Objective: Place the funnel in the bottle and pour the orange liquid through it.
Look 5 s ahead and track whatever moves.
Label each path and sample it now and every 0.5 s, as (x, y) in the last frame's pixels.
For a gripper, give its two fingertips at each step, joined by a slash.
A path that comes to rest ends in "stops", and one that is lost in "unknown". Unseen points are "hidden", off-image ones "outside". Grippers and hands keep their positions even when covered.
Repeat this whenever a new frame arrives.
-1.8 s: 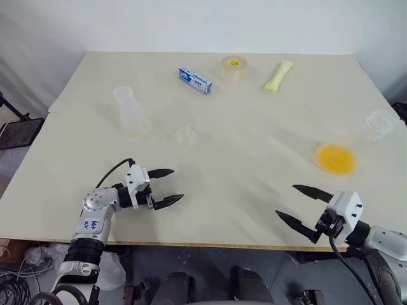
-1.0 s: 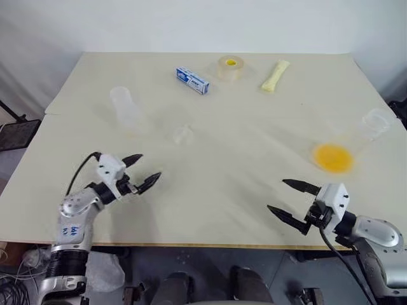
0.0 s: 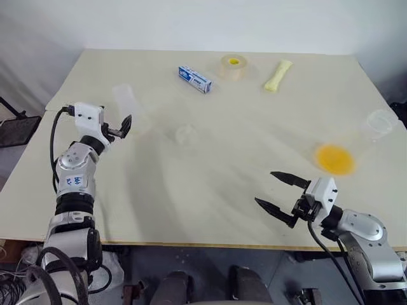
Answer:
frosted plastic conical flask: (131, 114) (131, 114) (138, 105) (150, 89) (181, 96) (221, 138) (236, 156) stops
left gripper: (104, 107)/(131, 115) (111, 99)/(138, 105) (125, 87)/(149, 95) (144, 74)/(162, 83) (180, 81)/(192, 95) (225, 119)/(233, 135) (240, 134)/(247, 153) (235, 133)/(242, 156) (203, 120)/(214, 142) (146, 129)/(161, 147) (137, 128)/(155, 143)
right gripper: (270, 173)/(254, 198) (270, 170)/(254, 195) (274, 163)/(258, 189) (282, 155)/(264, 180) (285, 158)/(269, 185) (289, 165)/(274, 194) (293, 167)/(277, 197) (295, 165)/(279, 195) (296, 165)/(281, 195) stops

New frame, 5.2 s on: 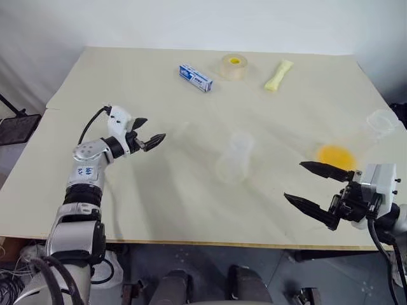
clear plastic funnel: (185, 135) (185, 135) (185, 135) (180, 125) (178, 118) (189, 79) (202, 91) (217, 110) (225, 124) (236, 130) (240, 133)
left gripper: (148, 119)/(166, 134) (154, 116)/(173, 131) (161, 115)/(179, 128) (169, 121)/(172, 123) (167, 116)/(170, 119) (174, 80)/(176, 83) (187, 88)/(188, 90) (201, 102)/(202, 105) (211, 116)/(212, 119) (222, 121)/(223, 123) (227, 123)/(228, 125)
right gripper: (300, 163)/(284, 194) (302, 161)/(285, 193) (304, 158)/(286, 191) (307, 152)/(287, 184) (308, 147)/(289, 179) (309, 147)/(288, 179) (308, 150)/(288, 181) (305, 153)/(285, 182) (304, 156)/(283, 184) (306, 159)/(283, 186) (306, 159)/(282, 187)

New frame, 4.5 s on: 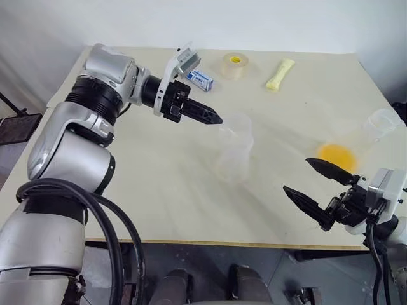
clear plastic funnel: (236, 130) (240, 133) (244, 136) (244, 136) (244, 136) (244, 136) (244, 136) (243, 136) stops
tall clear plastic carafe: (355, 143) (355, 143) (355, 143) (355, 143) (355, 143) (355, 143) (355, 143) (354, 140) (353, 135) (336, 120) (308, 100)
left gripper: (222, 121)/(223, 123) (227, 123)/(228, 125) (232, 125)/(233, 127) (195, 111)/(197, 125) (184, 125)/(188, 152) (190, 136)/(191, 166) (194, 141)/(194, 173) (194, 139)/(196, 172) (195, 137)/(197, 170) (196, 135)/(196, 166) (195, 129)/(194, 160)
right gripper: (306, 159)/(283, 186) (306, 159)/(282, 187) (306, 160)/(282, 187) (333, 167)/(302, 186) (380, 178)/(338, 181) (403, 165)/(359, 165) (399, 135)/(362, 135) (392, 127)/(356, 127) (390, 119)/(355, 118) (361, 97)/(328, 107) (310, 76)/(284, 102)

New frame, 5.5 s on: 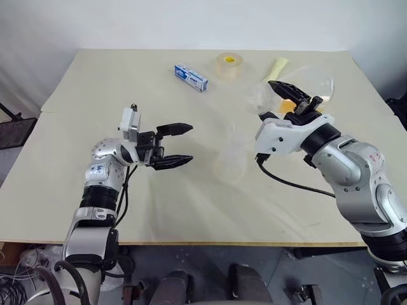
tall clear plastic carafe: (295, 90) (295, 89) (297, 82) (294, 85) (293, 84) (293, 85) (295, 80) (296, 74) (293, 76) (292, 74) (309, 91)
left gripper: (193, 127)/(193, 157) (193, 125)/(194, 155) (191, 127)/(192, 157) (184, 135)/(186, 164) (186, 138)/(188, 166) (189, 139)/(189, 166) (190, 139)/(191, 167) (191, 139)/(191, 167) (189, 139)/(191, 166) (190, 137)/(191, 165) (192, 134)/(193, 161)
right gripper: (268, 81)/(258, 109) (261, 89)/(257, 117) (261, 90)/(260, 118) (256, 97)/(258, 122) (254, 98)/(258, 122) (255, 101)/(259, 124) (256, 98)/(260, 120) (256, 94)/(261, 116) (253, 97)/(259, 119) (252, 97)/(259, 118) (296, 76)/(277, 102)

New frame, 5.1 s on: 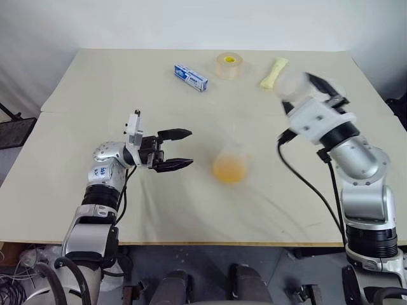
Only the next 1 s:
tall clear plastic carafe: (312, 95) (326, 126) (331, 133)
left gripper: (192, 133)/(193, 161) (191, 139)/(192, 164) (187, 129)/(194, 149)
right gripper: (305, 72)/(281, 99) (357, 108)/(327, 107) (365, 107)/(329, 109)

